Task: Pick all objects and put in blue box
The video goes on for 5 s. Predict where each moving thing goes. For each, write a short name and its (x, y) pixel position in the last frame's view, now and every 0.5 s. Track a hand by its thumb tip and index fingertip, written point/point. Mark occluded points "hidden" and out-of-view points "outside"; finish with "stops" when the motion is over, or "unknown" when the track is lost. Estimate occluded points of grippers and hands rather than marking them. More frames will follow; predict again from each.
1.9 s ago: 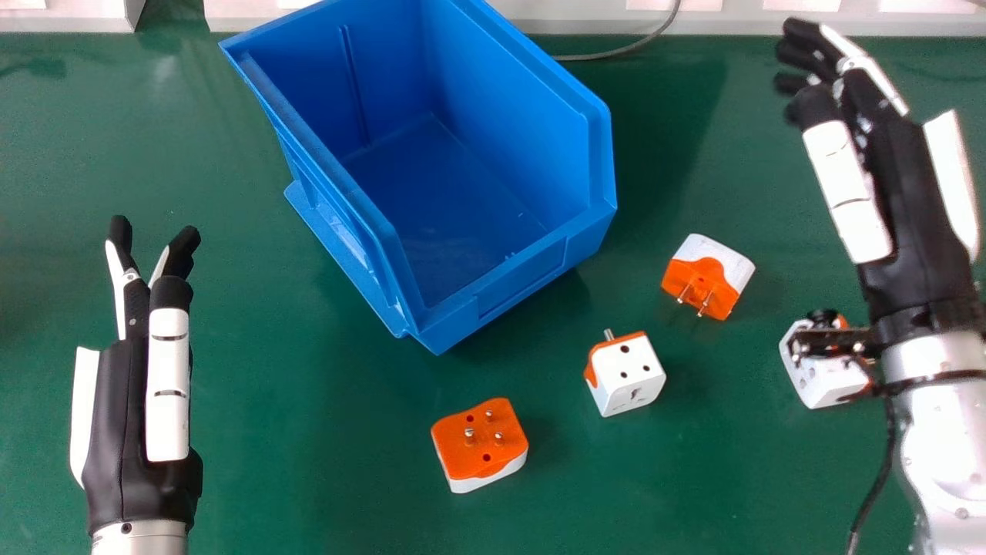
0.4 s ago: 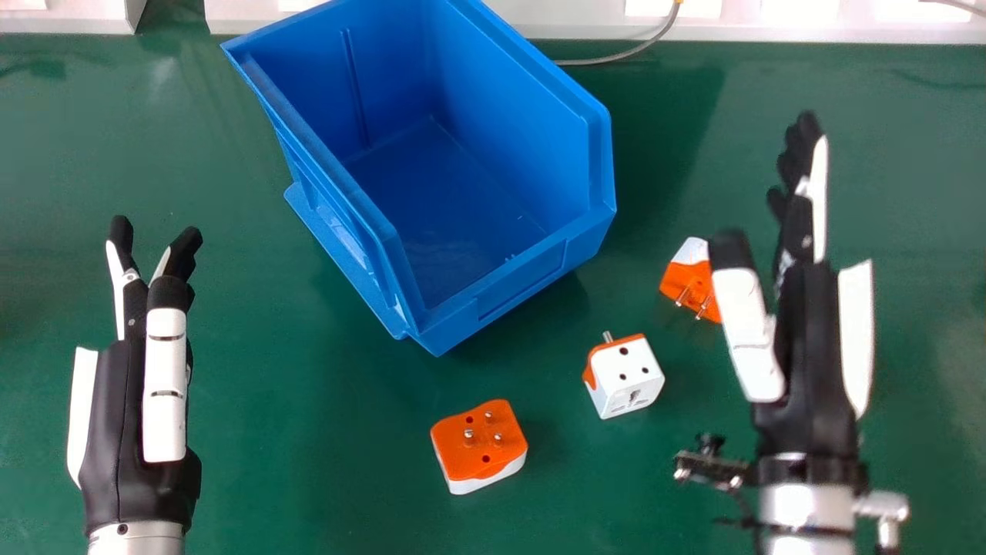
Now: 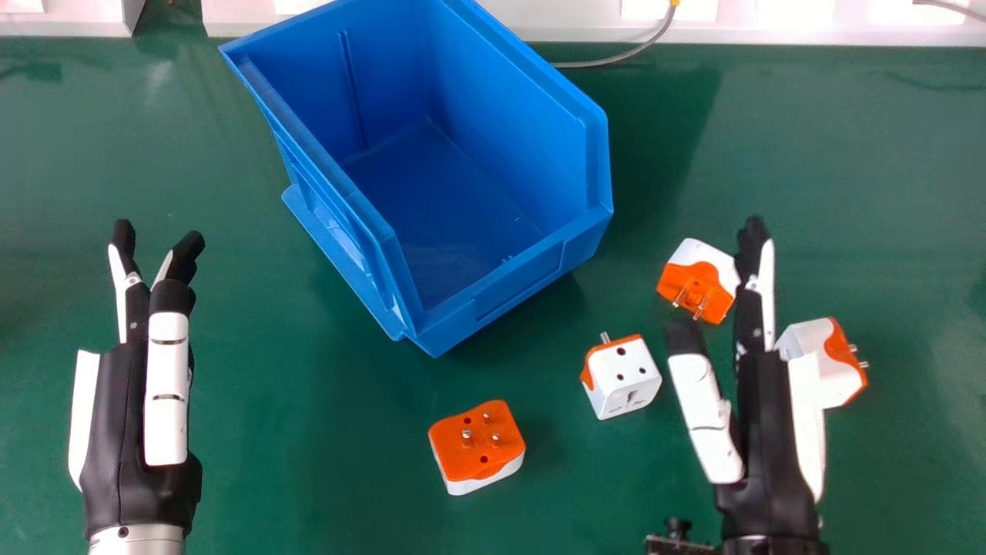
left robot hand: (173, 288)/(123, 227) (171, 287)/(122, 225) (168, 287)/(120, 225) (166, 289)/(117, 227) (166, 286)/(116, 224) (166, 284)/(117, 220) (160, 290)/(111, 228) (157, 290)/(108, 227) (153, 294)/(105, 233) stops
right robot hand: (679, 327)/(755, 225) (652, 355)/(721, 253) (650, 367)/(739, 244) (685, 358)/(810, 233) (716, 343)/(863, 223) (747, 336)/(900, 233) (758, 347)/(898, 259) (746, 359)/(872, 274) (747, 355)/(864, 279) (761, 352)/(867, 276) (772, 373)/(872, 285)

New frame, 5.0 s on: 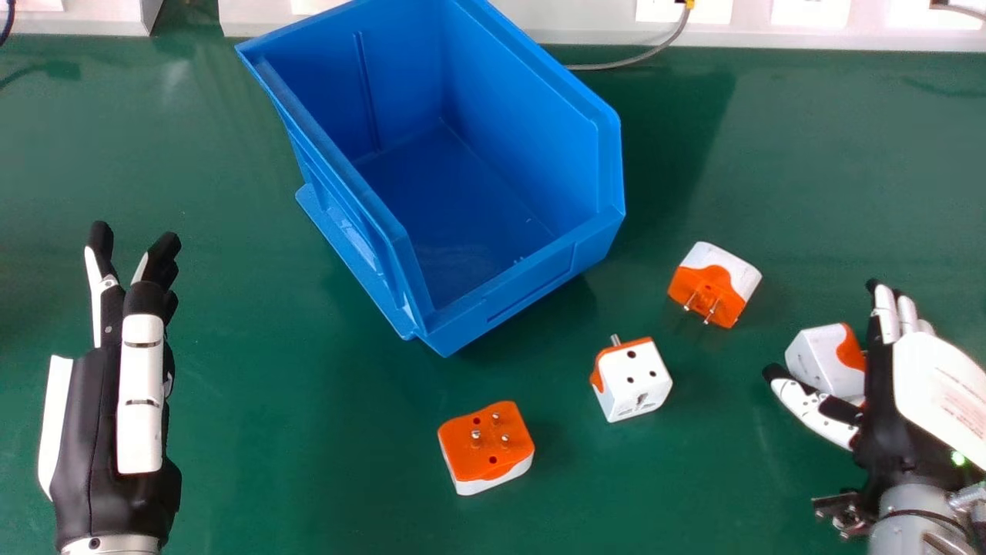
white and orange plug adapter: (830, 368) (833, 368) (849, 351) (858, 347) (857, 361) (823, 344) (748, 278) (652, 183) (548, 109) (469, 92) (450, 114)
right robot hand: (772, 373)/(872, 285) (784, 388)/(883, 302) (807, 367)/(883, 300) (819, 366)/(881, 306) (813, 395)/(877, 324) (773, 388)/(844, 303) (695, 332)/(767, 226) (605, 245)/(668, 128) (511, 173)/(561, 55) (443, 155)/(478, 42) (433, 169)/(454, 65)

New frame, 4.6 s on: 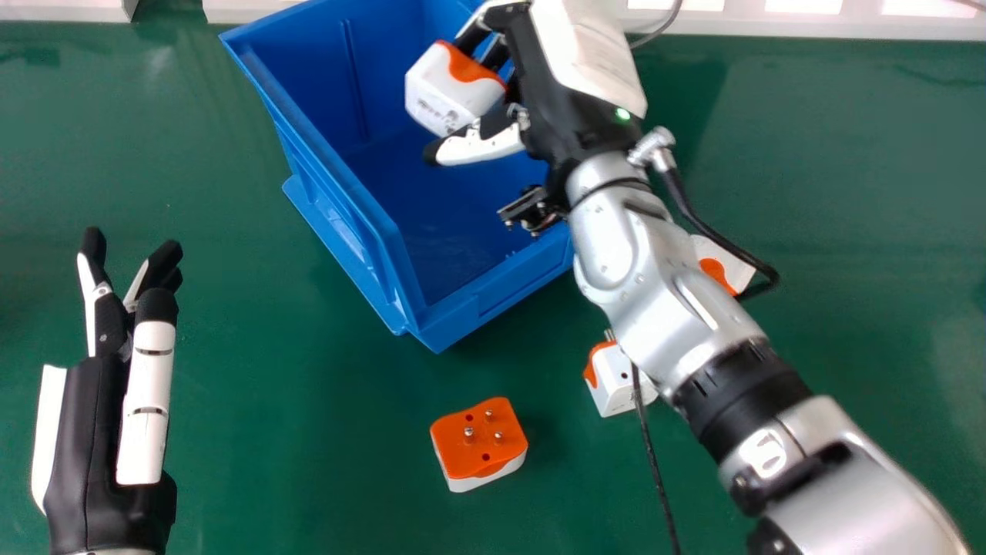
white and orange plug adapter: (454, 91) (449, 120) (444, 149) (438, 168) (433, 177) stops
left robot hand: (157, 296)/(92, 234) (155, 297)/(91, 236) (153, 297)/(90, 237) (164, 294)/(97, 232) (181, 289)/(109, 227) (190, 289)/(122, 233) (194, 286)/(127, 232) (192, 282)/(123, 226) (187, 283)/(116, 226) (180, 285)/(108, 227) (171, 282)/(99, 223)
right robot hand: (431, 154)/(462, 42) (433, 173)/(452, 71) (435, 191)/(442, 101) (415, 178)/(433, 64) (392, 148)/(441, 0) (440, 175)/(524, 22) (546, 324)/(634, 129) (562, 394)/(625, 237) (569, 414)/(622, 279) (570, 402)/(622, 278) (572, 400)/(619, 279)

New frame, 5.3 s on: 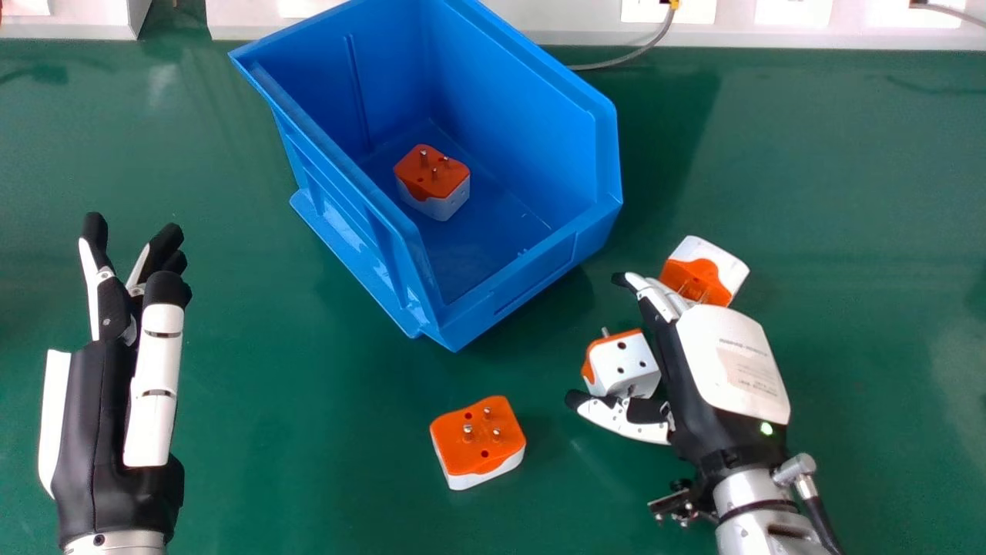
white and orange plug adapter: (431, 182) (431, 182) (431, 182) (431, 182) (431, 182) (432, 179) (433, 177) (433, 177) (434, 164) stops
white and orange plug adapter: (622, 368) (631, 356) (636, 349) (617, 364) (605, 301) (540, 172) (445, 95) (438, 106) (443, 218) (451, 250) (451, 250)
left robot hand: (165, 281)/(94, 220) (162, 278)/(92, 216) (162, 276)/(91, 213) (171, 270)/(99, 208) (176, 268)/(103, 207) (169, 274)/(99, 215) (173, 280)/(101, 221) (165, 289)/(100, 232) (172, 284)/(100, 226) (180, 277)/(106, 220) (191, 265)/(117, 208)
right robot hand: (573, 399)/(618, 279) (584, 396)/(619, 298) (589, 396)/(617, 314) (567, 417)/(599, 323) (548, 360)/(584, 254) (490, 241)/(519, 119) (419, 168)/(429, 45) (428, 175)/(431, 62) (417, 186)/(429, 55) (393, 146)/(413, 0) (439, 163)/(467, 2)

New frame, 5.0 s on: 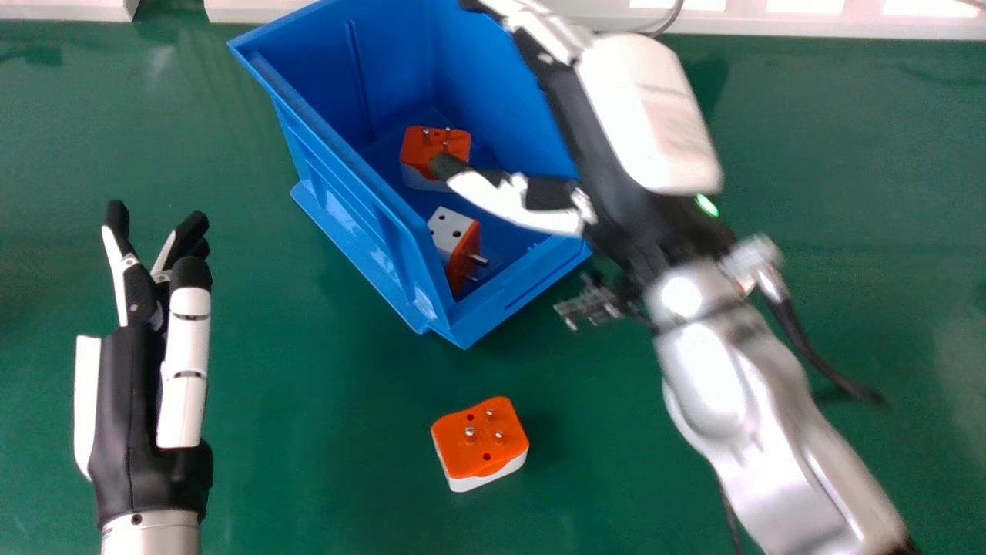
white and orange plug adapter: (719, 267) (713, 270) (713, 270) (717, 268) (719, 268) (718, 270) (718, 267) (719, 259) (719, 251) (655, 215) (591, 179)
left robot hand: (191, 265)/(117, 208) (193, 264)/(122, 210) (191, 265)/(117, 211) (188, 263)/(113, 208) (186, 261)/(112, 204) (179, 264)/(106, 205) (170, 269)/(98, 209) (167, 272)/(97, 212) (165, 274)/(96, 214) (171, 268)/(101, 208) (177, 261)/(106, 202)
right robot hand: (439, 163)/(467, 2) (596, 250)/(686, 63) (692, 294)/(796, 154) (679, 296)/(764, 176) (673, 308)/(740, 205) (680, 320)/(736, 221) (685, 315)/(737, 222) (682, 297)/(738, 221) (679, 279)/(739, 220) (619, 257)/(673, 176) (558, 235)/(606, 131)

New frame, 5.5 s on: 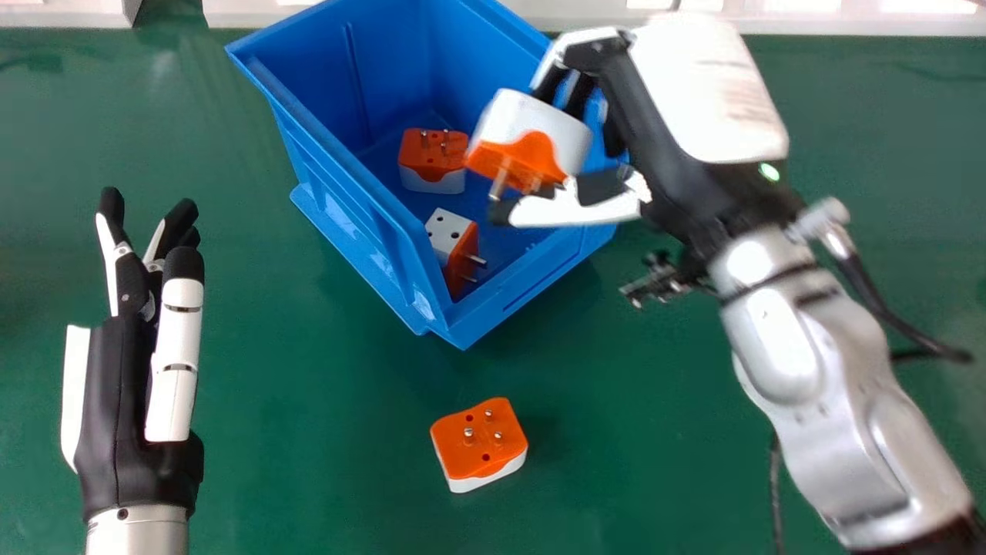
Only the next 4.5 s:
white and orange plug adapter: (527, 143) (458, 114) (428, 119) (425, 149) (437, 173) (446, 187) stops
left robot hand: (183, 254)/(111, 196) (177, 266)/(108, 209) (172, 273)/(103, 216) (169, 276)/(98, 219) (173, 271)/(101, 211) (184, 265)/(110, 206) (193, 273)/(117, 217) (199, 280)/(120, 228) (200, 276)/(122, 221) (193, 274)/(116, 219)
right robot hand: (498, 213)/(539, 86) (437, 174)/(468, 60) (409, 162)/(435, 55) (403, 166)/(428, 64) (397, 130)/(432, 34) (447, 167)/(495, 42) (530, 357)/(568, 186) (524, 510)/(534, 350) (487, 508)/(485, 353) (488, 523)/(468, 370)

